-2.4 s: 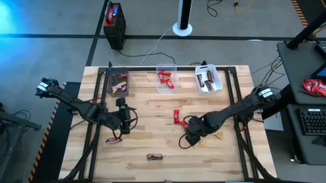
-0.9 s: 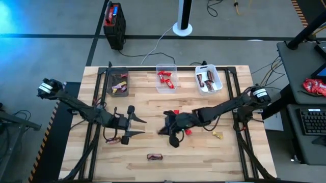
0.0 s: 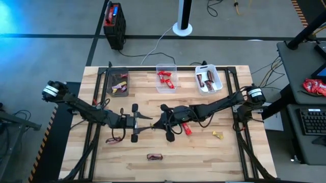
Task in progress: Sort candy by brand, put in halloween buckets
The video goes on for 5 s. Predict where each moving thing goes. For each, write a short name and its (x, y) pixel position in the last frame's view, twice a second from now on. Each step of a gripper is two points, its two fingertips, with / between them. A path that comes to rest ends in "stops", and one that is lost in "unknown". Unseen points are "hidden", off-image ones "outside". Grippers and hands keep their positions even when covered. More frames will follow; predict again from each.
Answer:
yellow candy: (152, 126) (152, 126) (152, 125) (151, 117) hidden (122, 83) stops
robot's left gripper: (153, 120)/(152, 127) (152, 124)/(152, 125) (152, 122)/(152, 122) (143, 99)/(143, 99) (125, 81)/(125, 82) (119, 80)/(119, 80) (115, 80)/(115, 80) (120, 80)/(124, 83) (140, 99)/(143, 105) stops
robot's right gripper: (152, 128)/(152, 128) (152, 128)/(152, 128) (152, 127)/(152, 124) (157, 111)/(159, 105) (159, 109)/(161, 103) (160, 110)/(162, 104) (160, 110)/(162, 104) (164, 112)/(167, 107) (175, 114)/(179, 111) (175, 118)/(178, 115) (173, 119)/(177, 116)

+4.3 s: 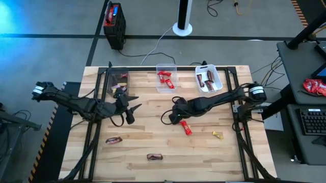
yellow candy: (218, 135) (218, 135) (218, 135) (218, 135) (218, 135) (218, 135) (218, 135) (218, 135) (218, 135) hidden (171, 128)
red candy bar: hidden hidden hidden (164, 93) (165, 87) (165, 82) stops
robot's left gripper: (139, 98)/(141, 104) (139, 98)/(141, 104) (139, 99)/(141, 105) (139, 99)/(141, 104) (139, 99)/(141, 105) (139, 99)/(142, 105) (141, 105)/(143, 111) (141, 105)/(142, 111) (141, 105)/(142, 111) (141, 104)/(143, 110) (148, 114)/(147, 121)
robot's right gripper: (175, 116)/(179, 114) (173, 119)/(178, 116) (173, 117)/(174, 116) (162, 98)/(162, 98) (167, 79)/(168, 78) (169, 87)/(173, 83) (194, 126)/(197, 120) (214, 140)/(216, 134) (215, 137)/(218, 132) (216, 136)/(216, 135) (180, 132)/(180, 132)

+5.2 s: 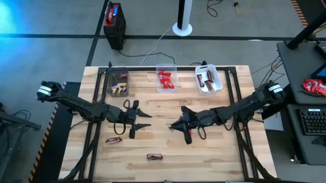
yellow candy: (171, 128) (162, 127) (155, 126) hidden hidden hidden (116, 91) hidden (117, 91) stops
robot's left gripper: (152, 117)/(151, 124) (158, 123)/(157, 130) (158, 126)/(157, 129) (157, 123)/(157, 124) (127, 86)/(127, 86) (113, 82)/(115, 82) (114, 81)/(119, 84) (134, 105)/(136, 111) (134, 112)/(136, 119) (137, 116)/(139, 122) (138, 117)/(140, 123)
robot's right gripper: (169, 128)/(169, 128) (157, 128)/(157, 128) (154, 126)/(154, 126) (156, 120)/(156, 116) (167, 101)/(170, 95) (165, 105)/(168, 99) (165, 108)/(167, 102) (163, 129)/(164, 122) (160, 153)/(159, 147) (157, 160)/(157, 153) (159, 160)/(159, 153)

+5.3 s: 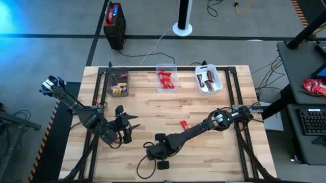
red candy bar: (186, 128) (186, 128) (186, 128) (186, 128) (186, 128) (186, 128) (186, 128) (187, 127) hidden hidden (167, 73)
robot's left gripper: (138, 118)/(140, 124) (135, 139)/(134, 146) (126, 139)/(126, 145) (126, 138)/(126, 145) (124, 135)/(125, 142) (127, 131)/(128, 137) (127, 131)/(128, 137) (127, 131)/(128, 137) (127, 130)/(128, 136) (125, 133)/(125, 140) (121, 134)/(122, 140)
robot's right gripper: (158, 157)/(158, 155) (176, 116)/(176, 114) (204, 72)/(206, 71) (205, 76)/(209, 74) (191, 91)/(196, 88) (183, 121)/(188, 116) (183, 127)/(189, 122) (183, 128)/(187, 124) (181, 123)/(181, 122) (161, 84)/(161, 83) (162, 73)/(167, 70)

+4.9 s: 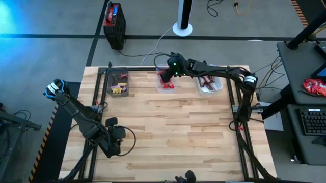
brown candy bar: hidden hidden hidden hidden hidden (132, 135) (137, 133) (144, 129) (146, 131) (148, 129) hidden
robot's left gripper: (122, 134)/(122, 140) (120, 134)/(121, 140) (116, 133)/(118, 139) (116, 138)/(117, 143) (115, 139)/(115, 143) (126, 138)/(126, 139) (139, 132)/(139, 135) (145, 129)/(145, 130) (146, 131)/(146, 132) (146, 129)/(147, 132) (142, 119)/(145, 127)
robot's right gripper: (163, 73)/(167, 70) (160, 86)/(164, 81) (156, 101)/(160, 95) (157, 104)/(160, 98) (157, 108)/(161, 102) (156, 119)/(158, 112) (151, 139)/(150, 129) (146, 137)/(145, 127) (145, 131)/(146, 123) (145, 130)/(145, 128) (179, 87)/(180, 86)

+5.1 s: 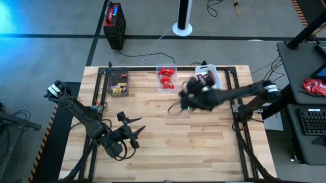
robot's left gripper: (142, 119)/(145, 126) (143, 119)/(146, 125) (150, 128)/(150, 136) (133, 109)/(130, 117) (115, 108)/(113, 116) (127, 109)/(127, 116) (131, 110)/(130, 117) stops
robot's right gripper: (190, 79)/(191, 78) (206, 68)/(207, 68) (200, 69)/(206, 67) (171, 108)/(173, 101) (197, 106)/(198, 98) (215, 105)/(216, 96) (218, 96)/(220, 89) (215, 96)/(217, 89) stops

